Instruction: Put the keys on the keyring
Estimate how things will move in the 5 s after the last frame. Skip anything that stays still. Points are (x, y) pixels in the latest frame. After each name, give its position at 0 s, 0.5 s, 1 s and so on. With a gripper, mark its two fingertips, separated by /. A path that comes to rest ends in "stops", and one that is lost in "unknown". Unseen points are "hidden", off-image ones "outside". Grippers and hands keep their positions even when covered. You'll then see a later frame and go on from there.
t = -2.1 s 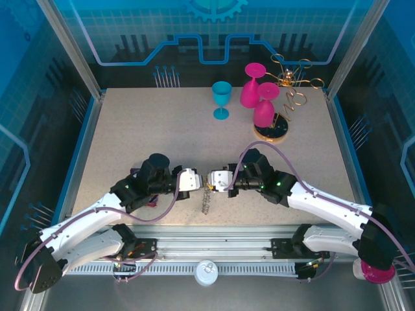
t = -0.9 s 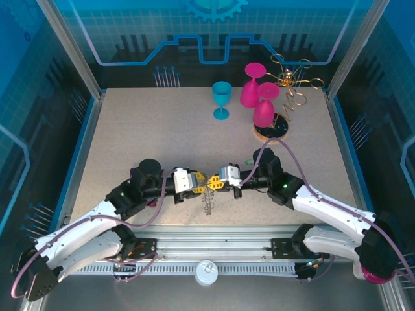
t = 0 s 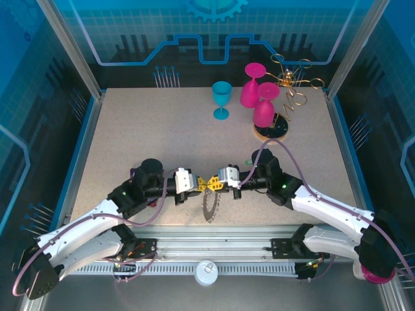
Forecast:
large metal keyring with small rings: (210, 202) (209, 199) (207, 196) (206, 192) (206, 193) stops
robot's right gripper: (209, 186)/(209, 185) (209, 186)/(209, 186) (209, 187)/(209, 185) (215, 185)/(215, 179) (210, 185)/(210, 181) (210, 183)/(210, 182) (211, 186)/(211, 185) (211, 186)/(211, 185) (218, 185)/(219, 179) (212, 187)/(212, 182) (210, 185)/(210, 182)

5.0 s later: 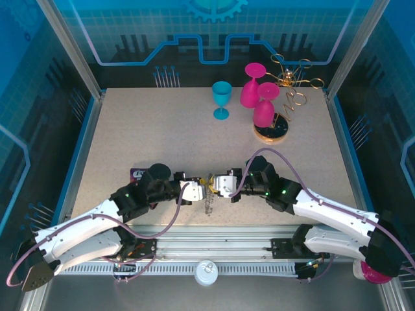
robot's right gripper: (210, 186)/(210, 182) (209, 185)/(209, 184) (215, 182)/(216, 174) (226, 172)/(230, 165) (241, 165)/(243, 163) (253, 163)/(260, 162) (254, 161)/(262, 160) (256, 158)/(261, 158) (260, 160)/(261, 160) (260, 161)/(268, 161) (258, 163)/(264, 163)

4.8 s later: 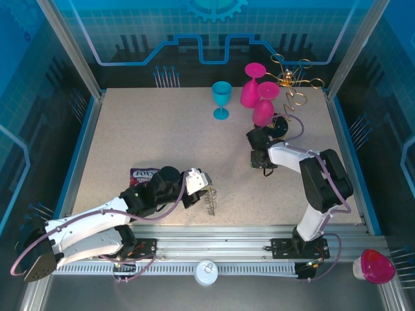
large metal keyring with small rings: (210, 195) (211, 194) (212, 194) (212, 194) (211, 192) (206, 186) stops
key with green tag: (253, 163) (246, 167) hidden hidden hidden (237, 168) (222, 181) (216, 185) (214, 184) stops
robot's left gripper: (209, 186)/(209, 186) (209, 186)/(209, 186) (210, 185)/(210, 185) (210, 184)/(210, 184) (210, 184)/(210, 184) (204, 175)/(204, 175) (204, 174)/(204, 174) (206, 178)/(207, 179) stops
robot's right gripper: (259, 163)/(268, 163) (250, 166)/(253, 166) (244, 164)/(252, 163) (248, 166)/(250, 165) (250, 164)/(250, 164) (237, 165)/(238, 165) (220, 177)/(220, 177) (215, 183)/(215, 182) (213, 179)/(213, 179) (212, 178)/(212, 178) (212, 174)/(212, 174)

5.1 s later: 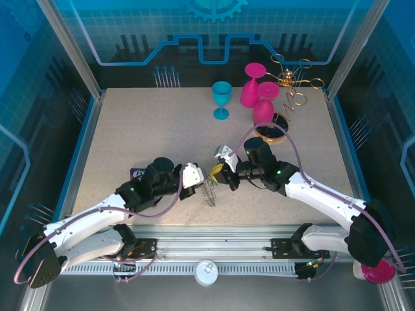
robot's right gripper: (211, 174)/(212, 174) (210, 174)/(212, 171) (222, 166)/(226, 158) (220, 182)/(221, 174) (216, 182)/(217, 176) (215, 182)/(215, 181) (224, 178)/(225, 170) (217, 181)/(218, 176) (216, 179)/(216, 178) (217, 176)/(217, 176) (219, 181)/(219, 176)

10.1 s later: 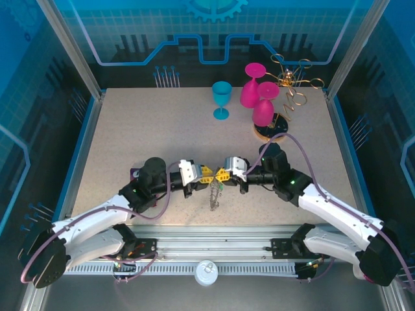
robot's right gripper: (217, 177)/(217, 176) (216, 178)/(216, 177) (218, 182)/(219, 175) (216, 179)/(216, 175) (215, 179)/(215, 178) (216, 180)/(216, 179) (222, 180)/(223, 171) (223, 189)/(224, 181) (216, 191)/(217, 181) (214, 183)/(214, 179) (219, 181)/(220, 180)

